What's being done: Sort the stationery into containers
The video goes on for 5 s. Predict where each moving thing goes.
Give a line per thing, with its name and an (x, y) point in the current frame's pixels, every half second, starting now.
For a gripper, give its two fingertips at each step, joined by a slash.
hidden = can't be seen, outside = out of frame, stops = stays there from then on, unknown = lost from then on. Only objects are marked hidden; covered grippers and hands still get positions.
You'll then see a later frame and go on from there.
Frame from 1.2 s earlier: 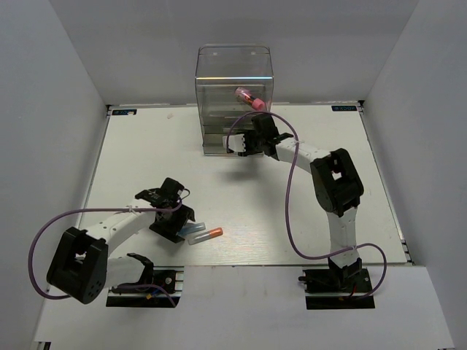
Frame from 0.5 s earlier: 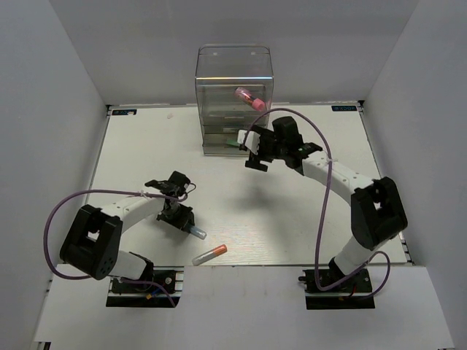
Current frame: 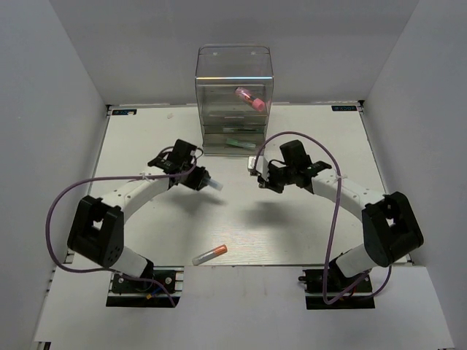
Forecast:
blue highlighter: (209, 182) (226, 150) (232, 137) (231, 147) stops
orange-capped highlighter: (209, 255) (209, 255) (209, 255) (209, 255) (209, 255) (209, 255) (212, 249) (220, 232) (233, 170) (236, 147) (237, 144)
robot's left gripper: (206, 184)/(209, 178) (226, 151)/(227, 145) (231, 137)/(232, 132) (233, 141)/(234, 130) (214, 157)/(222, 142) (169, 183)/(180, 166) (155, 195)/(166, 177) (156, 197)/(167, 179) (166, 196)/(177, 179) (172, 195)/(184, 179) (175, 194)/(187, 178)
robot's right gripper: (259, 186)/(259, 186) (262, 193)/(262, 193) (263, 196)/(263, 192) (263, 206)/(263, 192) (257, 234)/(249, 212) (236, 255)/(226, 240) (219, 256)/(214, 244) (226, 234)/(225, 228) (240, 161)/(240, 155) (240, 138)/(241, 133) (242, 142)/(242, 133)

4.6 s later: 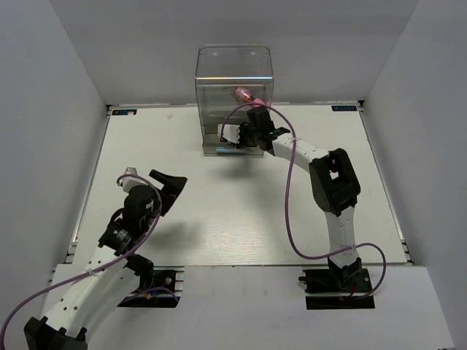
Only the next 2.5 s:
blue highlighter: (231, 150) (231, 150) (231, 150) (231, 149) (231, 140) (231, 139)
clear plastic drawer: (233, 144) (233, 144) (233, 144) (233, 143) (233, 135) (233, 133)
robot's right gripper: (241, 140)/(241, 134) (241, 139)/(241, 139) (235, 155)/(235, 155) (241, 153)/(241, 153) (242, 139)/(242, 139) (240, 169)/(244, 151)

